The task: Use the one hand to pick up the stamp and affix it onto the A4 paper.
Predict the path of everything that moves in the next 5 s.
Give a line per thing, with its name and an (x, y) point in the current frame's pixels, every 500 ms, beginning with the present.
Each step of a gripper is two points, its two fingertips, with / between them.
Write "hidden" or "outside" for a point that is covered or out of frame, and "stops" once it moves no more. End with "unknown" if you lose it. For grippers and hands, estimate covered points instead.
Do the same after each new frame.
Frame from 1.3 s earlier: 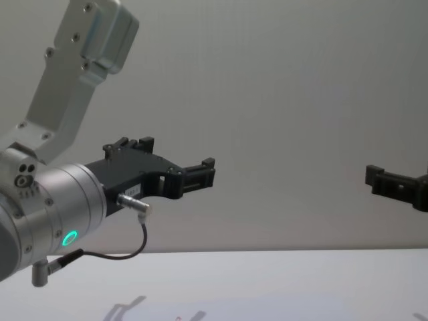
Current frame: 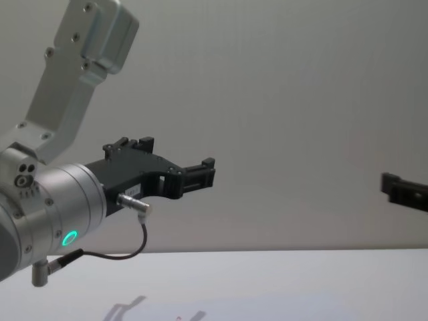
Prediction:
wooden block stamp: hidden hidden hidden hidden hidden hidden hidden hidden (387, 279) (332, 302) (301, 318)
right gripper: (387, 182)/(427, 166) outside outside outside outside outside outside outside (380, 283)/(396, 277) (325, 307)/(341, 303) (297, 320)/(314, 319)

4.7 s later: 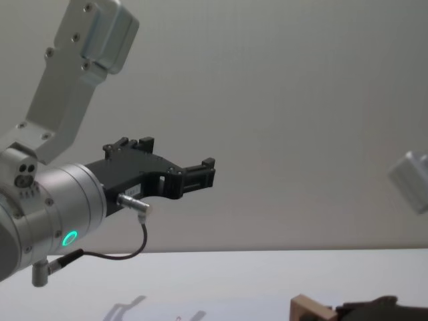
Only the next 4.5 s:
wooden block stamp: (313, 315) (293, 320) (292, 320) (319, 245) hidden hidden hidden hidden hidden hidden
right gripper: (306, 320)/(322, 317) (291, 320)/(308, 320) (290, 320)/(307, 320) (314, 247)/(329, 243) outside outside outside outside outside outside

